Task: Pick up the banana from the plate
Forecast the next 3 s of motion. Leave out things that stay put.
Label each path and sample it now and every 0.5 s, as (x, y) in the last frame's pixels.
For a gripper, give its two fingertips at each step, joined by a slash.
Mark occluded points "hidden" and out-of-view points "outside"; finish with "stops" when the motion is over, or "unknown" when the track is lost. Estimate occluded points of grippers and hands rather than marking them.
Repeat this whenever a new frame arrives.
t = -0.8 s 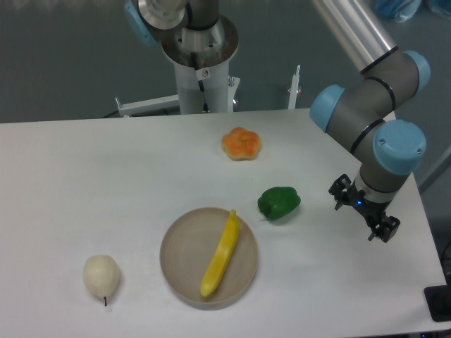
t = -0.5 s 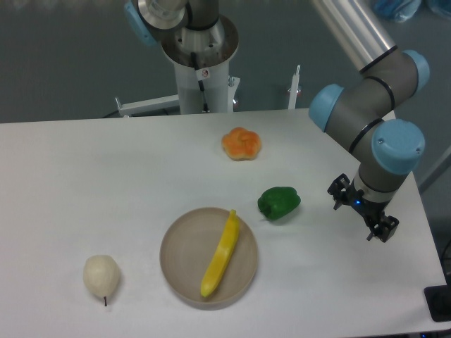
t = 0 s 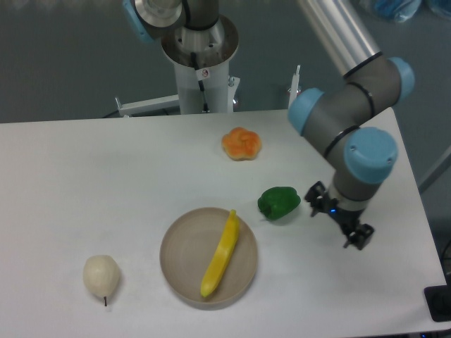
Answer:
yellow banana: (221, 254) (221, 254) (221, 254) (221, 254) (231, 258) (248, 264) (259, 266)
gripper: (350, 243)/(319, 215) (287, 257)/(253, 234) (259, 260)/(222, 246) (251, 255)/(215, 243) (238, 252)/(225, 248) (240, 256)/(238, 255) (286, 251)/(286, 250)

